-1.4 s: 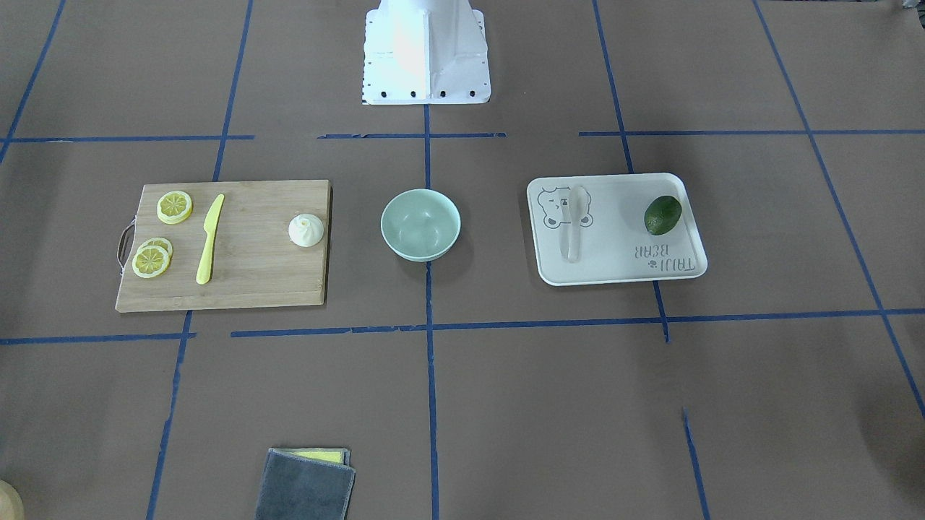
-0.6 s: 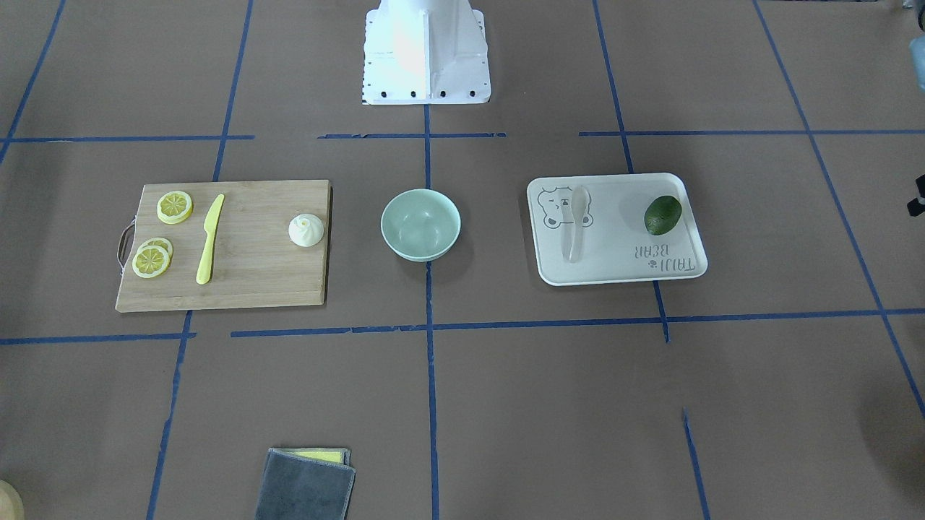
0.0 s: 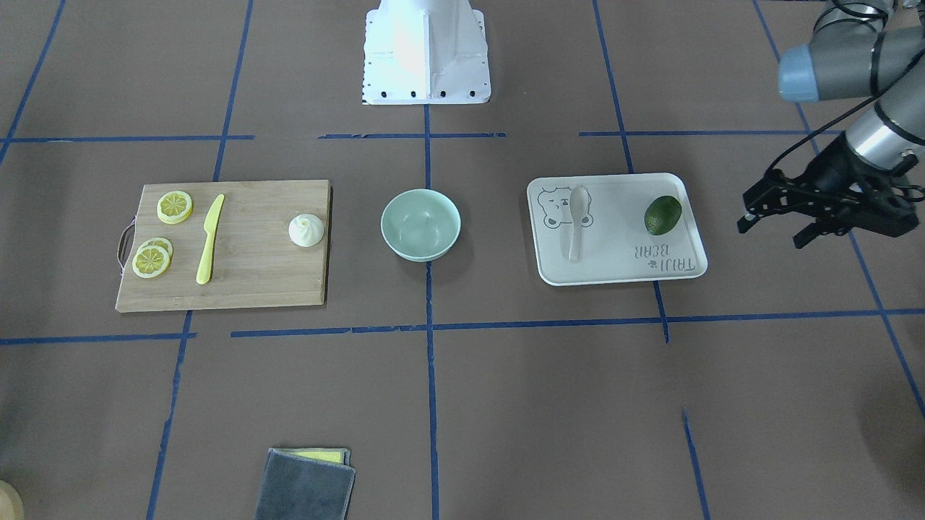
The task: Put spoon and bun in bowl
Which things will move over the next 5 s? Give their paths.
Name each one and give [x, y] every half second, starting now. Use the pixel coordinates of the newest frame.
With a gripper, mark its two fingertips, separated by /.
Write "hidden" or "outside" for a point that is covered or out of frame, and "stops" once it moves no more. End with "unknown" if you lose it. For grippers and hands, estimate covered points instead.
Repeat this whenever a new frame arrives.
white spoon: [578, 220] [578, 220] [578, 220] [578, 220] [576, 222] [568, 223] [530, 219] [491, 216] [435, 215] [423, 226] [422, 239]
robot's left gripper: [795, 244]/[742, 230] [668, 242]/[620, 236] [606, 237]/[563, 233] [592, 239]/[557, 236] [585, 240]/[561, 238] [578, 238]/[570, 237] [555, 225]/[546, 225] [482, 231]/[474, 231] [436, 237]/[428, 237] [429, 241]/[421, 241] [457, 260]/[430, 262]
robot's right gripper: outside outside outside [12, 234]/outside [18, 234]/outside [20, 234]/outside [68, 234]/[4, 241] [167, 238]/[108, 241] [237, 230]/[181, 233] [277, 222]/[223, 225] [300, 216]/[248, 219]

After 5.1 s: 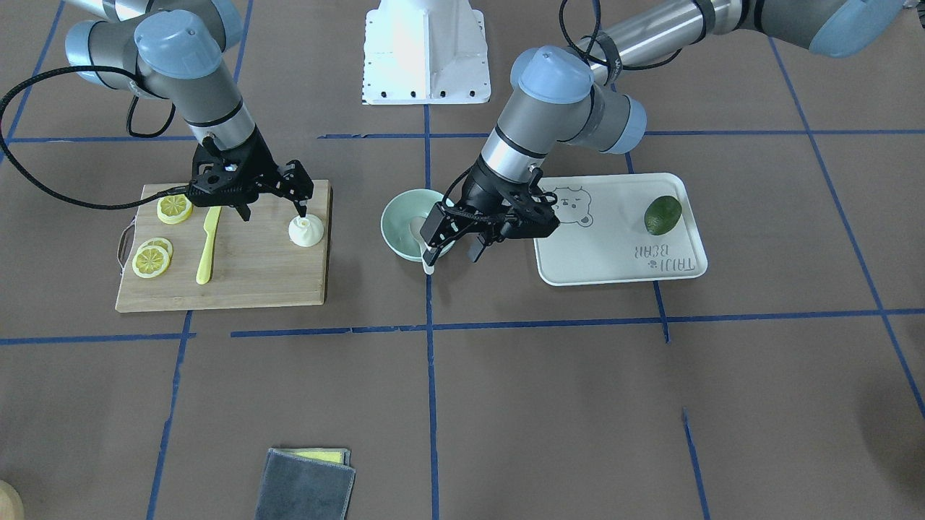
white bun: [305, 230] [307, 231] [309, 232] [310, 232] [329, 227] [363, 221] [402, 216] [433, 214] stops
robot's left gripper: [466, 261]/[429, 263] [504, 262]/[458, 264] [541, 258]/[495, 260] [591, 275]/[543, 277] [709, 292]/[659, 292] [839, 290]/[785, 287] [871, 287]/[815, 284] [872, 287]/[817, 284] [870, 288]/[814, 285] [870, 289]/[814, 286] [906, 289]/[845, 285]
robot's right gripper: [303, 215]/[251, 219] [329, 225]/[279, 228] [335, 231]/[290, 234] [318, 235]/[308, 235] [331, 228]/[320, 229] [383, 226]/[375, 227] [418, 218]/[410, 219] [446, 211]/[409, 216] [452, 210]/[400, 216] [451, 211]/[398, 218] [414, 216]/[358, 222]

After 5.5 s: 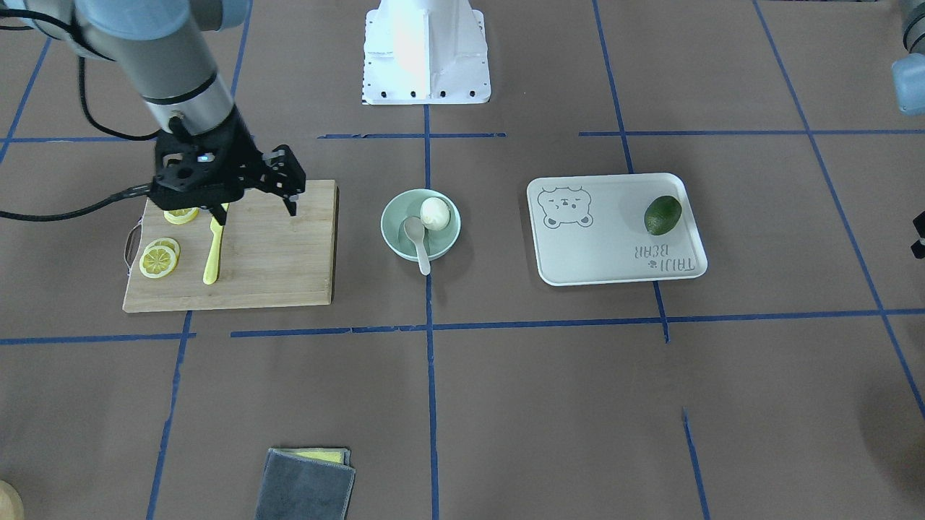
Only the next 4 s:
robot's left gripper: outside/[917, 255] outside outside outside outside outside stops
robot's right gripper: [296, 215]/[232, 223] [124, 233]/[51, 247] outside outside outside outside stops

